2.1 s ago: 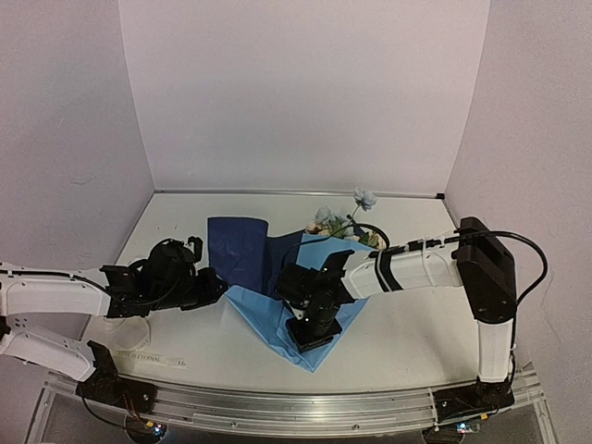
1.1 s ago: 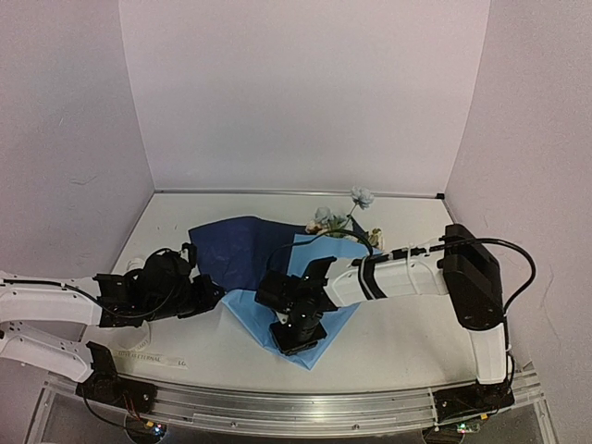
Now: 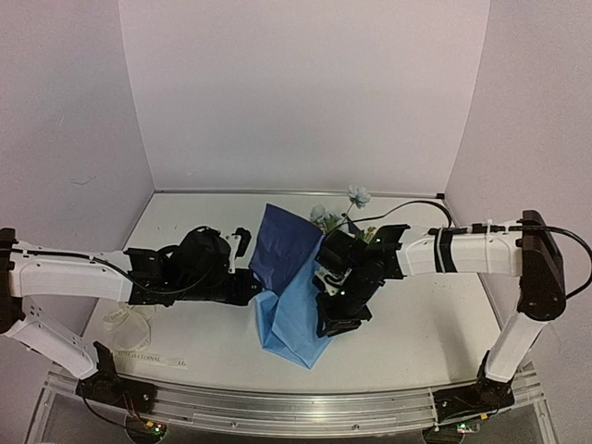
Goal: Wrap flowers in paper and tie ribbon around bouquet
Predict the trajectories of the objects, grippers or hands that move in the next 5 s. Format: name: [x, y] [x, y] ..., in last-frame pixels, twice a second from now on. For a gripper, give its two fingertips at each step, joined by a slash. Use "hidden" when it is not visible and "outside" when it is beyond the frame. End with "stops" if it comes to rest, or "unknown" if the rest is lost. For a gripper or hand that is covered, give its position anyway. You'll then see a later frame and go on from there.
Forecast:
blue wrapping paper: [301, 282] [318, 286] [326, 290] [326, 290] [326, 290] [326, 290] [326, 290] [322, 290] [320, 290] [318, 290] [325, 288]
left gripper: [262, 290]/[261, 285] [302, 310]/[303, 304] [326, 328]/[329, 320] [328, 327]/[331, 319] [330, 327]/[333, 319] [331, 327]/[334, 319] [331, 327]/[334, 319] [331, 334]/[334, 325] [311, 333]/[314, 327] [296, 337]/[298, 332] [309, 339]/[312, 334]
right gripper: [318, 337]/[328, 336] [358, 327]/[372, 331] [375, 313]/[394, 321] [370, 301]/[388, 310] [368, 296]/[384, 304] [368, 293]/[384, 303] [367, 297]/[384, 306] [366, 290]/[375, 294] [363, 287]/[370, 290] [360, 288]/[367, 290] [362, 282]/[367, 285]

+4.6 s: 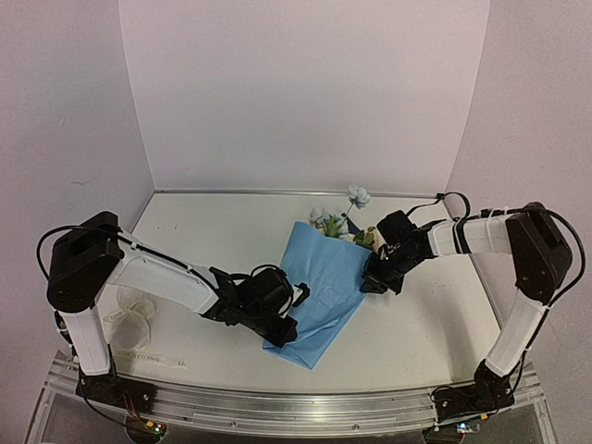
blue wrapping paper: [318, 290] [327, 287] [331, 287] [332, 287] stops
left gripper: [294, 340]/[297, 335] [315, 339]/[318, 334] [323, 337]/[326, 332] [313, 333]/[315, 328] [309, 339]/[311, 335] [308, 343]/[311, 339] [309, 343]/[312, 339] [310, 343]/[313, 339] [307, 326]/[309, 322] [297, 299]/[299, 295] [309, 316]/[312, 312]
right gripper: [360, 290]/[366, 292] [362, 279]/[368, 282] [365, 283]/[374, 289] [339, 304]/[347, 308] [334, 319]/[341, 323] [332, 328]/[339, 331] [337, 332]/[343, 336] [352, 324]/[358, 328] [352, 316]/[359, 320] [325, 328]/[332, 331] [321, 332]/[327, 334]

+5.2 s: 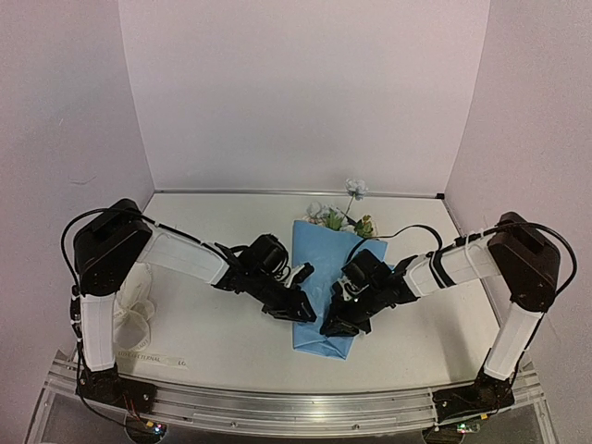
blue wrapping paper: [335, 284] [334, 284] [333, 287] [333, 288] [332, 288] [334, 289] [336, 289] [337, 290] [333, 289] [327, 286] [320, 283]
left gripper: [314, 322]/[316, 318] [314, 320]/[317, 316] [307, 298]/[310, 294] [298, 279]/[304, 273] [297, 250]/[302, 241] [292, 258]/[300, 250] [286, 273]/[297, 265] [272, 290]/[284, 282] [251, 280]/[264, 272] [203, 284]/[216, 275] [143, 300]/[152, 292]
right gripper: [320, 333]/[326, 336] [320, 337]/[326, 339] [320, 339]/[326, 342] [321, 340]/[326, 343] [321, 340]/[327, 343] [337, 335]/[346, 339] [357, 327]/[371, 334] [368, 321]/[384, 328] [362, 303]/[376, 308] [355, 293]/[368, 296] [347, 288]/[362, 290]

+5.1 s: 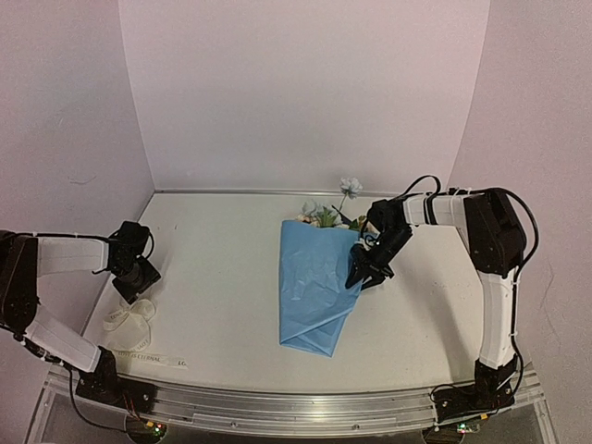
cream printed ribbon: [135, 321] [142, 320] [149, 320] [178, 310] [255, 314] [260, 319] [260, 319] [260, 319] [263, 319] [271, 318] [273, 317]
left gripper: [130, 303]/[139, 295] [152, 299]/[159, 292] [174, 294]/[181, 288] [243, 271]/[249, 266] [351, 251]/[355, 245] [268, 266]/[278, 253] [234, 286]/[246, 276] [200, 307]/[213, 299] [165, 328]/[178, 321] [130, 350]/[138, 341] [128, 322]/[134, 317]
right gripper: [346, 287]/[361, 289] [353, 287]/[367, 290] [361, 288]/[373, 292] [368, 290]/[380, 294] [404, 289]/[420, 291] [390, 314]/[404, 312] [379, 330]/[391, 329] [369, 347]/[379, 346] [371, 354]/[379, 353] [390, 350]/[396, 349] [407, 339]/[414, 338]

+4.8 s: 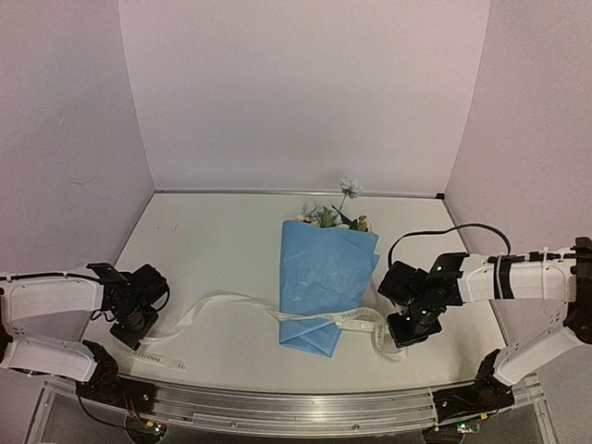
cream printed ribbon: [273, 318] [272, 314] [286, 316] [300, 326] [313, 341] [313, 341] [313, 341] [313, 342] [313, 342] [313, 345] [313, 347]
left gripper: [134, 350]/[140, 344] [117, 266]/[122, 262] [115, 282]/[122, 277] [121, 300]/[132, 292] [134, 314]/[151, 300] [153, 280]/[177, 262] [223, 293]/[241, 285] [241, 308]/[258, 302] [260, 324]/[276, 321] [262, 330]/[275, 327] [264, 336]/[275, 334]
right gripper: [397, 347]/[403, 346] [427, 323]/[435, 323] [465, 305]/[474, 307] [484, 307]/[494, 309] [487, 322]/[501, 323] [454, 315]/[479, 320] [362, 299]/[386, 305] [351, 298]/[369, 304] [339, 298]/[351, 302] [339, 292]/[350, 295] [339, 286]/[350, 288]

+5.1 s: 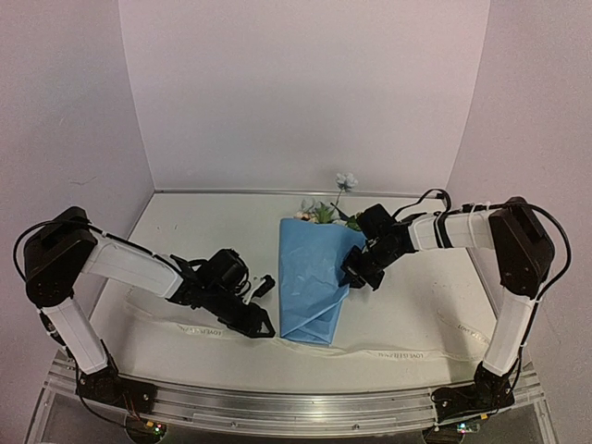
blue wrapping paper: [317, 276] [316, 275] [316, 275] [319, 278] [322, 285] [324, 292] [326, 300] stops
artificial flower bunch: [326, 234] [326, 234] [326, 234] [328, 237] [329, 242] [331, 248] [332, 254] stops
cream printed ribbon: [313, 348] [313, 348] [313, 348] [313, 339] [314, 333] [314, 328] [314, 323] stops
left gripper: [265, 337]/[275, 335] [263, 340]/[275, 338] [264, 344]/[271, 340] [264, 338]/[271, 334] [266, 325]/[273, 322] [268, 311]/[276, 307] [269, 297]/[278, 293] [243, 284]/[252, 277] [202, 287]/[214, 276] [149, 300]/[166, 285] [121, 314]/[138, 296]
right gripper: [339, 285]/[350, 287] [338, 284]/[349, 286] [338, 283]/[349, 285] [341, 285]/[352, 286] [346, 291]/[360, 295] [353, 297]/[370, 305] [359, 302]/[380, 315] [412, 332]/[434, 343] [433, 344]/[451, 352] [437, 347]/[450, 354] [438, 346]/[450, 352]

